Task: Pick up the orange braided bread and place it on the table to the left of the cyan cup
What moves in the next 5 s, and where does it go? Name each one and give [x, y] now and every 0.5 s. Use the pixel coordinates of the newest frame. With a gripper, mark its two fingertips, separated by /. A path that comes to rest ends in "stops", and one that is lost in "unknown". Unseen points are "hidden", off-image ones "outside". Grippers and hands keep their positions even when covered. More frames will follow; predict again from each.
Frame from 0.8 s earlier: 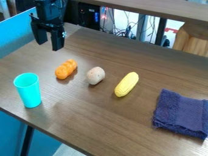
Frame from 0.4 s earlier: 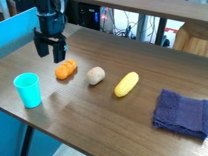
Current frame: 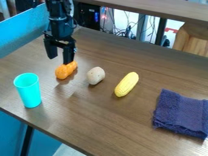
orange braided bread: [66, 69] [66, 69] [67, 69] [52, 52] [22, 39] [5, 52] [3, 67] [2, 79] stops
black robot gripper: [53, 58]/[68, 64] [56, 63]/[70, 69] [59, 68]/[72, 74] [46, 53]/[59, 58] [15, 41]/[27, 45] [0, 54]/[7, 58] [0, 67]/[3, 72] [0, 78]/[0, 84] [5, 51]/[19, 58] [49, 49]/[63, 57] [76, 48]/[90, 56]

